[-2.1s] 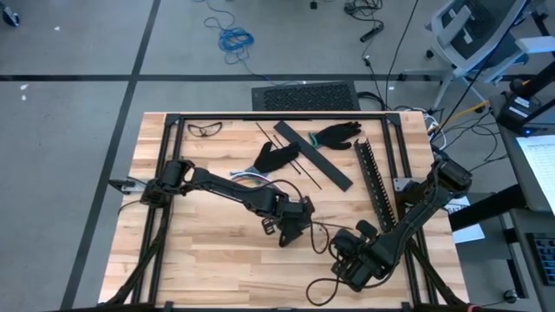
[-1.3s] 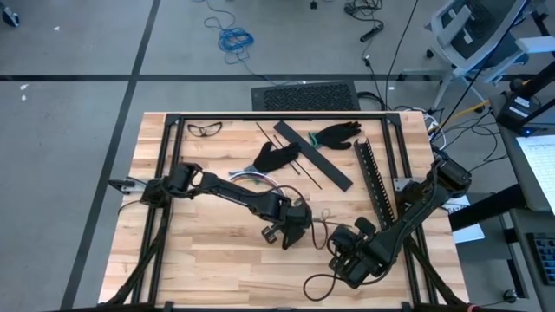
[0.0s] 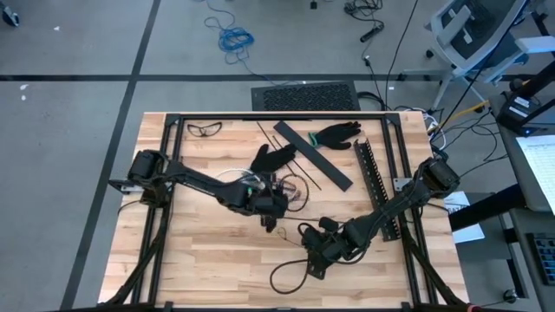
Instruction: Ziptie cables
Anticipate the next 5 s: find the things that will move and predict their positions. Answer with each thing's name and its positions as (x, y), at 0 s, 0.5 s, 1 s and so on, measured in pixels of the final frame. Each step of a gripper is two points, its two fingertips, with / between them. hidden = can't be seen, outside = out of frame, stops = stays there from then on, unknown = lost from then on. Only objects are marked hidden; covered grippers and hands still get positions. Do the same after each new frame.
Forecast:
multicolored wire bundle: (258, 184) (258, 204) (256, 195) (249, 190) (243, 188) (242, 186) (244, 184) (247, 176) (249, 163) (259, 166) (273, 186)
black glove with gray cuff: (268, 163) (271, 175) (268, 174) (266, 175) (264, 176) (263, 176) (263, 176) (257, 173) (248, 169) (242, 165) (242, 164)
looped black zip tie: (301, 245) (302, 250) (307, 255) (299, 242) (299, 236) stops
black zip tie: (277, 148) (278, 159) (278, 159) (275, 159) (274, 161) (273, 161) (273, 161) (269, 160) (262, 157) stops
black zip tie: (297, 163) (297, 173) (296, 173) (293, 176) (291, 178) (290, 179) (290, 179) (283, 176) (271, 170) (265, 166) (266, 165)
robot's left gripper: (282, 195)/(282, 195) (291, 218)/(291, 218) (268, 192)/(268, 192) (266, 181)/(266, 181) (259, 173)/(259, 174) (266, 172)/(266, 172) (270, 153)/(270, 153) (272, 161)/(272, 161) (251, 139)/(251, 139) (271, 140)/(271, 140) (275, 219)/(275, 219)
robot's right gripper: (308, 249)/(308, 249) (303, 251)/(303, 251) (310, 267)/(310, 267) (295, 234)/(295, 226) (313, 234)/(317, 224) (290, 232)/(295, 233) (303, 226)/(309, 228) (323, 217)/(326, 212) (354, 214)/(357, 209) (352, 220)/(355, 215) (354, 222)/(356, 218)

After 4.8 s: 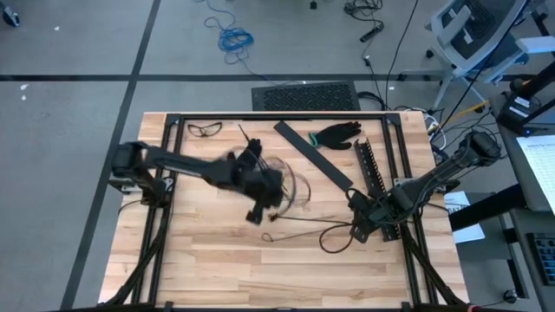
multicolored wire bundle: (272, 182) (274, 192) (274, 180) (275, 190) (278, 204) stops
robot's left gripper: (279, 203)/(279, 203) (266, 232)/(266, 232) (272, 200)/(272, 200) (280, 217)/(279, 219) (284, 186)/(282, 195) (263, 189)/(262, 197) (253, 227)/(252, 235) (261, 236)/(261, 243) (263, 235)/(265, 243) (265, 235)/(266, 243) (267, 237)/(267, 239)
robot's right gripper: (353, 221)/(356, 216) (354, 222)/(356, 217) (347, 221)/(350, 216) (345, 222)/(347, 217) (344, 222)/(348, 215) (332, 239)/(335, 232) (326, 230)/(328, 223) (330, 232)/(331, 224) stops

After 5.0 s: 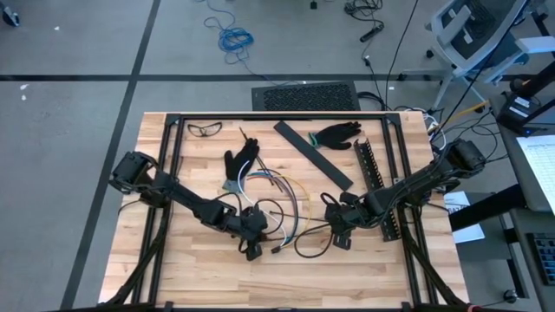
looped black zip tie: (295, 235) hidden hidden (271, 178) (273, 182) (275, 186) stops
robot's left gripper: (267, 237)/(267, 239) (232, 190)/(232, 191) (245, 150)/(245, 151) (263, 189)/(263, 189) (276, 209)/(278, 216) (271, 181)/(273, 192) (239, 152)/(244, 162) (225, 147)/(230, 157) stops
robot's right gripper: (332, 229)/(334, 221) (332, 226)/(334, 218) (339, 220)/(342, 213) (340, 216)/(344, 209) (341, 213)/(345, 206) (347, 212)/(351, 205) (312, 238)/(313, 229) (283, 243)/(282, 233) (281, 252)/(279, 242) (275, 244)/(273, 234) (279, 247)/(277, 240)

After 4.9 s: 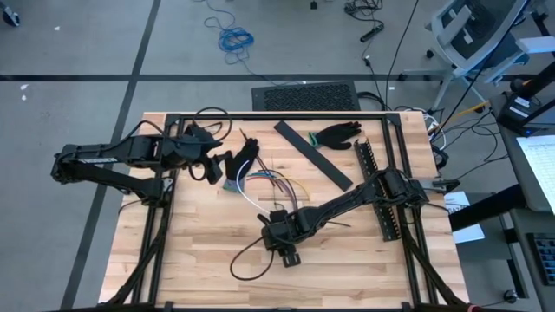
multicolored wire bundle: (278, 204) (307, 185) (336, 167) (364, 149) (348, 161) (358, 169) (354, 178) (354, 180) (356, 182) (356, 185) (348, 193)
looped black zip tie: (276, 189) hidden hidden hidden (280, 175) stops
black zip tie: (266, 167) (265, 167) (264, 166) (264, 166) (261, 168) (264, 175) (265, 177) (264, 177) stops
robot's left gripper: (223, 144)/(229, 154) (223, 143)/(229, 153) (222, 140)/(228, 150) (221, 138)/(227, 147) (220, 138)/(227, 148) (234, 142)/(239, 153) (264, 168)/(265, 178) (283, 165)/(284, 174) (287, 167)/(289, 174) (288, 176)/(288, 176) (290, 138)/(290, 139)
robot's right gripper: (278, 248)/(276, 239) (279, 240)/(279, 239) (290, 167)/(290, 166) (317, 140)/(317, 139) (290, 178)/(290, 176) (340, 171)/(340, 170) (340, 170)/(340, 170) (340, 173)/(340, 172) (337, 172)/(337, 171) (347, 175)/(347, 174) (347, 190)/(347, 189)

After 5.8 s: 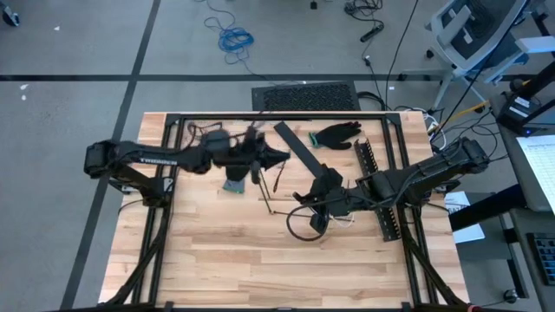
multicolored wire bundle: (336, 207) (324, 207) (317, 205) stops
looped black zip tie: (281, 171) (267, 160) (270, 162) (271, 162) (273, 164) (275, 165) (275, 165) (275, 165) (280, 170) (284, 179) (284, 179)
robot's left gripper: (289, 156)/(289, 156) (268, 153)/(268, 153) (272, 158)/(272, 158) (274, 154)/(274, 154) (279, 160)/(279, 160) (279, 156)/(279, 156) (279, 159)/(279, 159) (279, 156)/(279, 156) (287, 161)/(287, 161) (297, 176)/(297, 176) (296, 171)/(297, 174)
robot's right gripper: (302, 200)/(303, 200) (281, 200)/(282, 199) (279, 196)/(280, 195) stops

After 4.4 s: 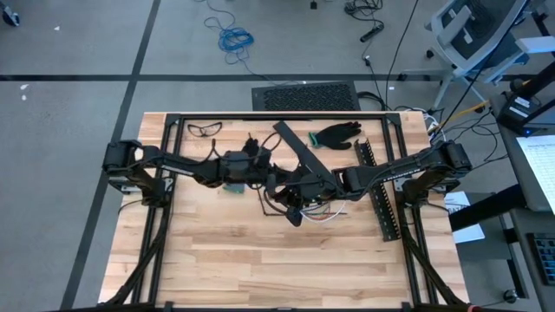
looped black zip tie: (284, 179) (284, 179) (281, 183) (267, 203) (270, 191) (268, 186) stops
robot's left gripper: (297, 176)/(297, 176) (297, 173)/(297, 175) (295, 164)/(297, 169) (288, 143)/(290, 148) (258, 138)/(260, 143) (258, 170)/(257, 175) (267, 173)/(267, 176) (265, 175)/(264, 178) (266, 176)/(266, 180) stops
robot's right gripper: (277, 197)/(277, 197) (277, 197)/(277, 197) (276, 195)/(277, 194) (275, 193)/(275, 192) (274, 184)/(274, 183) stops

